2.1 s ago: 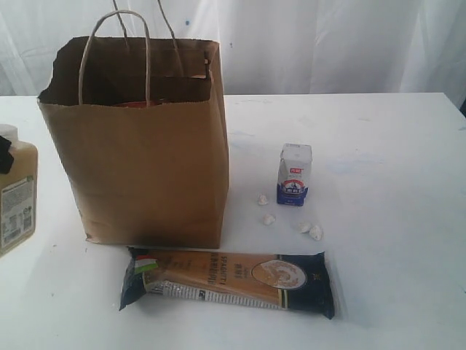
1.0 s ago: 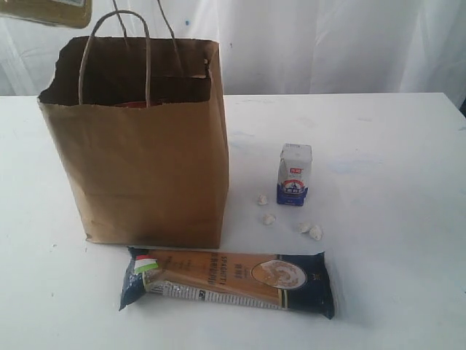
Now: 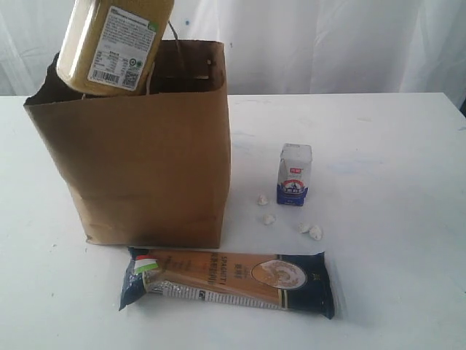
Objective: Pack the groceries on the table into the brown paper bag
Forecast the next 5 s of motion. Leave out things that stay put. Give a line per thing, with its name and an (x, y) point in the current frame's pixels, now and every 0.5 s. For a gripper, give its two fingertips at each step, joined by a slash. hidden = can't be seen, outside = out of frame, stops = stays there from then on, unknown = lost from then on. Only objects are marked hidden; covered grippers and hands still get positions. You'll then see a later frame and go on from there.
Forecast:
bottle of yellow grain: (116, 35) (71, 10) (80, 20) (110, 49) (116, 86) hidden hidden hidden hidden hidden hidden

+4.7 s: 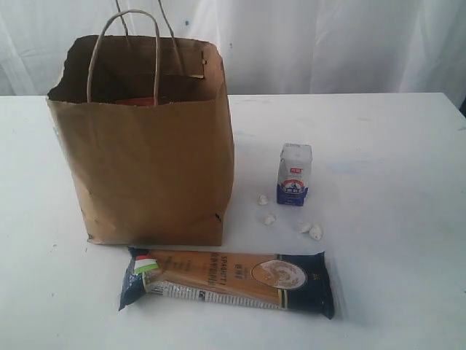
blue and white milk carton: (294, 175) (294, 175) (294, 175) (294, 175) (294, 175) (294, 175) (294, 175) (298, 176) (327, 176) (279, 135) (232, 94)
robot's right gripper: outside outside outside outside (369, 133)/(370, 133) (300, 119)/(352, 108) (273, 153)/(320, 146) (286, 172)/(315, 166) (319, 162)/(352, 151) outside outside

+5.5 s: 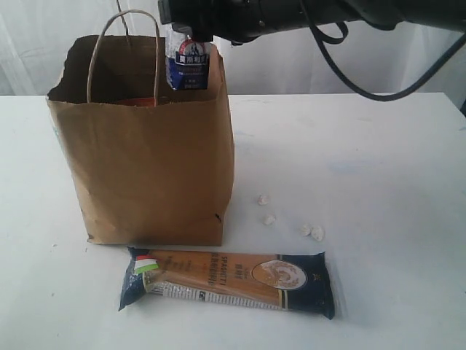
blue and white milk carton: (188, 56) (193, 64) (197, 71) hidden hidden hidden hidden hidden hidden hidden hidden
robot's right gripper: (173, 20)/(208, 19) (176, 45)/(209, 38) (181, 55)/(215, 44) (178, 70)/(222, 53) (184, 8)/outside outside (441, 106)/(441, 106) outside outside outside outside

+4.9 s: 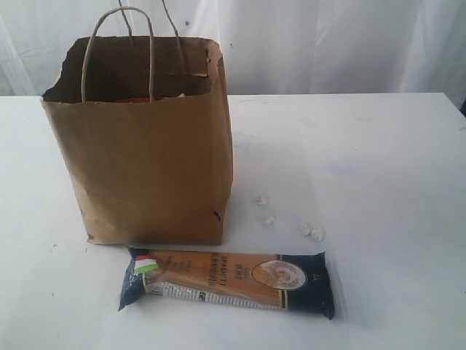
clear nut jar with gold lid: hidden hidden hidden hidden hidden hidden hidden hidden (45, 168) (43, 180) (39, 198)
robot's left gripper: outside outside outside outside outside outside (110, 22)/(112, 23) (108, 43)/(110, 43) (74, 68)/(76, 69) (54, 85)/(57, 85) (18, 101)/(20, 102)

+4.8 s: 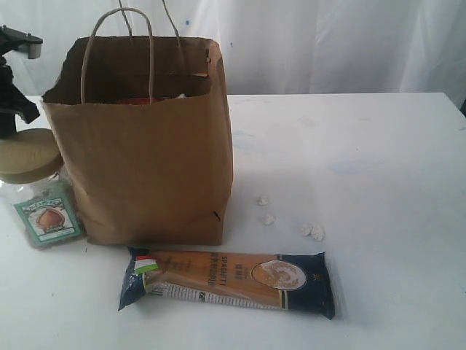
clear nut jar with gold lid: (41, 190) (35, 211) (34, 215) (34, 215) (22, 200) (15, 187) (14, 186) (14, 188) (12, 204) (12, 204) (7, 179)
robot's left gripper: (33, 86)/(36, 87) (1, 109)/(3, 110) (25, 64)/(28, 66) (63, 111)/(65, 112) (67, 142)/(69, 143) (50, 70)/(52, 72) outside outside/(1, 68) outside (32, 184)/(33, 186) (36, 147)/(38, 149)

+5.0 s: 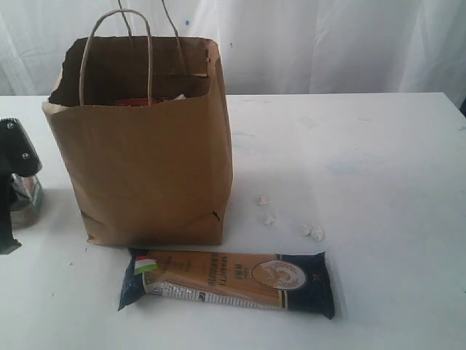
clear nut jar with gold lid: (7, 179) (4, 171) (4, 171) (23, 165) (42, 159) stops
robot's left gripper: (36, 147)/(38, 149) outside outside outside outside (15, 156)/(18, 156) outside outside outside (29, 150)/(31, 151) outside/(47, 175)

